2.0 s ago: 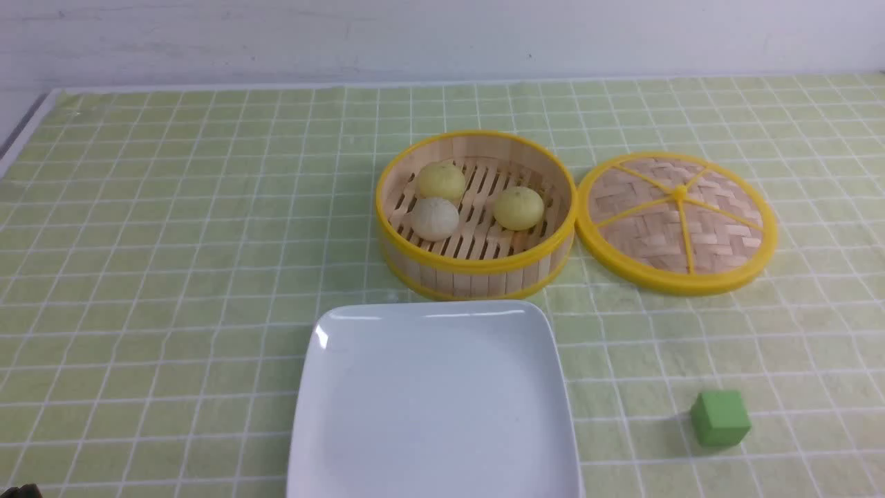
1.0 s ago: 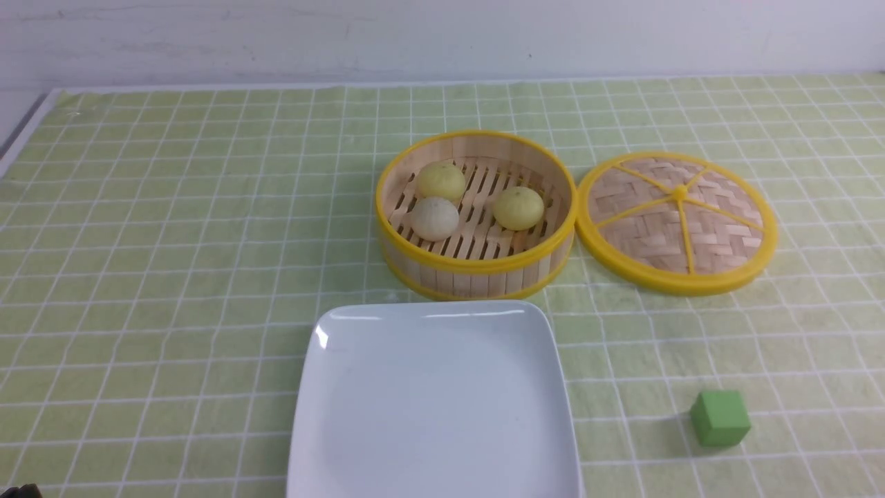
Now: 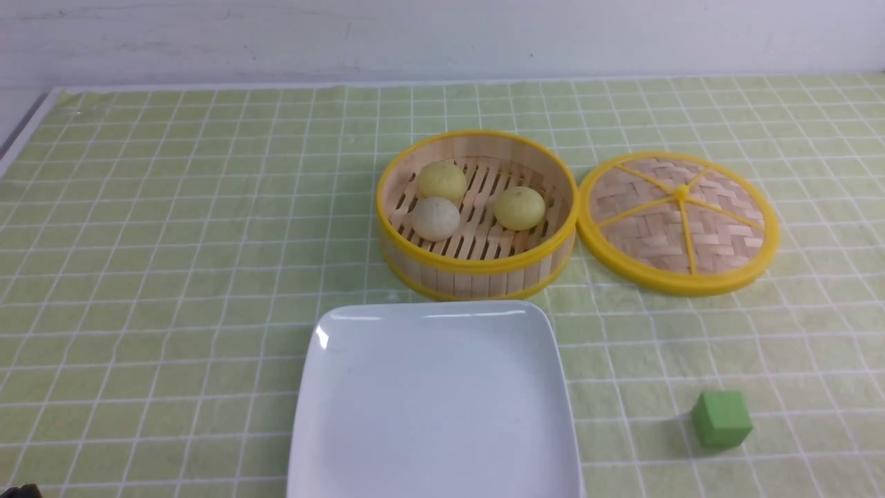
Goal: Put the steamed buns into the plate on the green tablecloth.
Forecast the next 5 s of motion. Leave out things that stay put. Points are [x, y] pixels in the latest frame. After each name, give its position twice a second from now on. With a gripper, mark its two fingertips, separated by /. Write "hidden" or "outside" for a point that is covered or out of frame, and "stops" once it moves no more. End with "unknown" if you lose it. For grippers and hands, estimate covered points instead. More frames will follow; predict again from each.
yellow steamed bun: [519, 208] [519, 208] [519, 208] [519, 208] [523, 206] [534, 234] [509, 369] stops
robot's left gripper: outside outside/[64, 497] [73, 459]/[73, 450] [121, 497]/[133, 491] outside outside outside/[149, 495] [129, 436]/[146, 428] [292, 256]/[292, 256] [418, 187]/[447, 189] [425, 219]/[452, 226]
robot's right gripper: outside outside [732, 387]/[743, 386] [573, 237]/[604, 225] [511, 203]/[540, 195] [552, 198]/[554, 197] [492, 353]/[511, 347] [688, 227]/[705, 221] [832, 456]/[832, 456] [819, 456]/[820, 455] [813, 458]/[815, 457]

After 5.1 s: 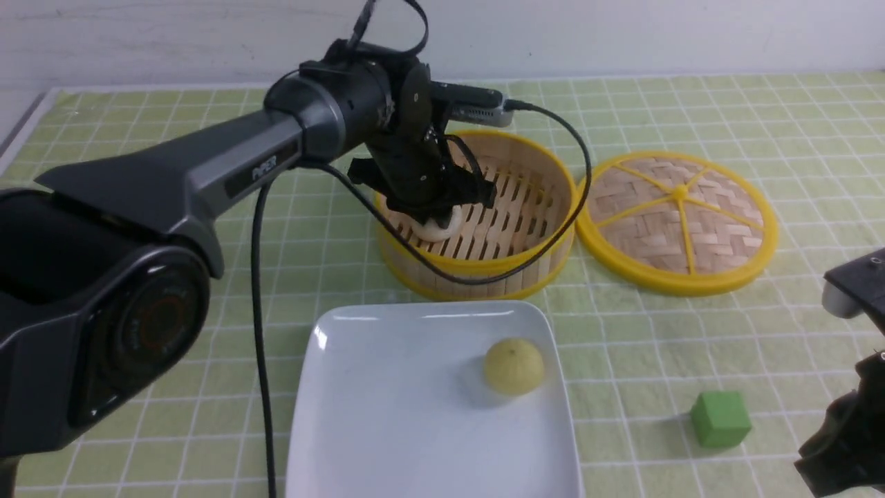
white steamed bun: [437, 219] [351, 123] [375, 367] [397, 394] [397, 394] [397, 394] [397, 394] [397, 394] [397, 394] [397, 394] hidden
yellow steamed bun: hidden [441, 183] [441, 183] [441, 183] [441, 183] [441, 183] [433, 180] [383, 289] [369, 386] [376, 469] [369, 463]
robot's left gripper: [431, 219]/[449, 222] [344, 118]/[348, 119] [366, 361]/[379, 362] [370, 287]/[413, 286] [438, 150]/[443, 149] [417, 184]/[459, 177] [432, 172]/[434, 172] [375, 116]/[378, 116] [353, 486]/[356, 487] [359, 470]/[384, 473] [352, 429]/[414, 437]
robot's right gripper: [812, 460]/[814, 459] [809, 464]/[812, 462] [807, 466]/[811, 463] [804, 464]/[811, 460] [800, 465]/[808, 462] [794, 457]/[803, 453] [793, 458]/[804, 452] [794, 461]/[807, 455] [784, 447]/[799, 440] outside outside

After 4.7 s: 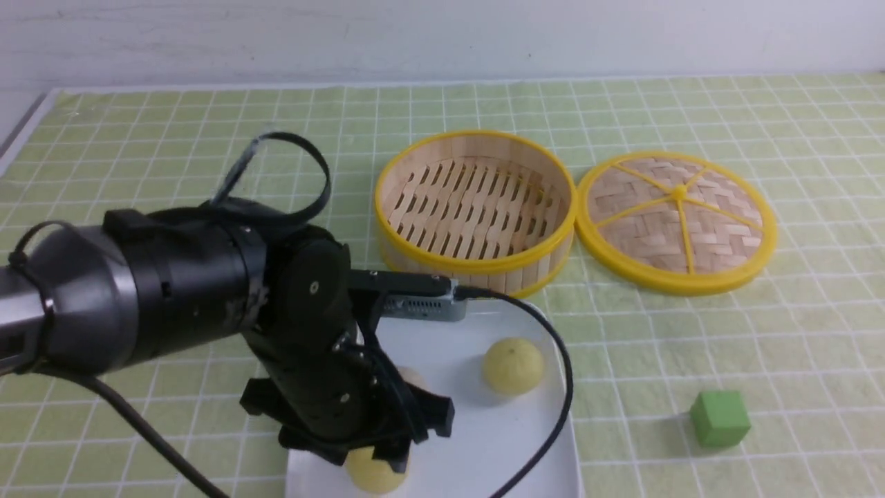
robot's left gripper: [349, 456]/[399, 463] [356, 431]/[408, 438] [371, 432]/[384, 434] [362, 424]/[373, 426] [320, 335]/[325, 336] [128, 385]/[128, 385] [188, 409]/[189, 409] [156, 445]/[161, 446] outside outside outside

